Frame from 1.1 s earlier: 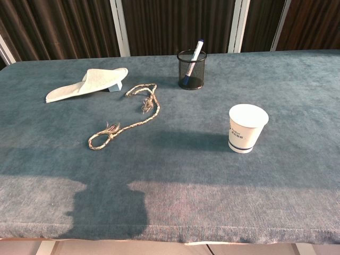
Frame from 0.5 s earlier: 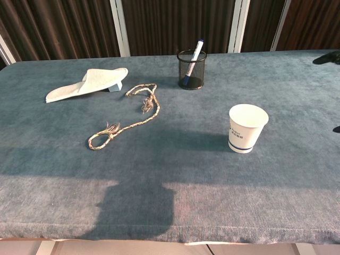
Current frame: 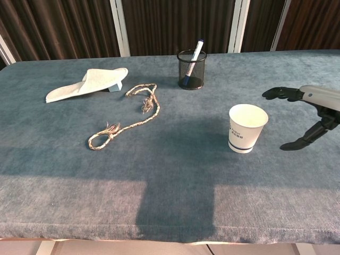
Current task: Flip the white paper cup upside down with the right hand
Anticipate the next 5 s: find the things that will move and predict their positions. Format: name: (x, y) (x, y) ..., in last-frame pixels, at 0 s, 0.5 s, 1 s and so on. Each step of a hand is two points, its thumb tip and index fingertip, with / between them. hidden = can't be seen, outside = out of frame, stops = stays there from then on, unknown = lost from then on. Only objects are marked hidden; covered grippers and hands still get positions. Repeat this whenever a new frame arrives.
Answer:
white paper cup: (246, 127) (246, 127) (249, 128) (257, 123) (279, 118) (288, 135) (288, 134) (288, 134) (287, 133) (285, 119) (281, 106)
right robot hand: (280, 148)/(262, 96) (257, 148)/(248, 105) (253, 145)/(250, 106) (265, 139)/(256, 103) (296, 126)/(277, 103) (302, 147)/(270, 116) (305, 151)/(263, 103) (310, 149)/(280, 114) (308, 143)/(287, 118) (302, 121)/(282, 103) (296, 99)/(273, 88)

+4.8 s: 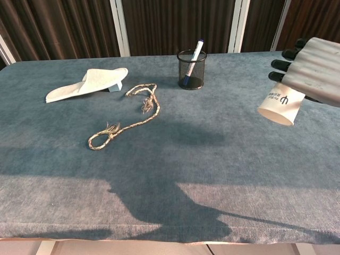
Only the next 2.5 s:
white paper cup: (284, 101) (277, 115) (274, 129) (274, 138) stops
right robot hand: (300, 96)/(279, 81) (289, 105)/(264, 97) (283, 113)/(255, 109) (289, 118)/(249, 100) (295, 118)/(242, 81) outside

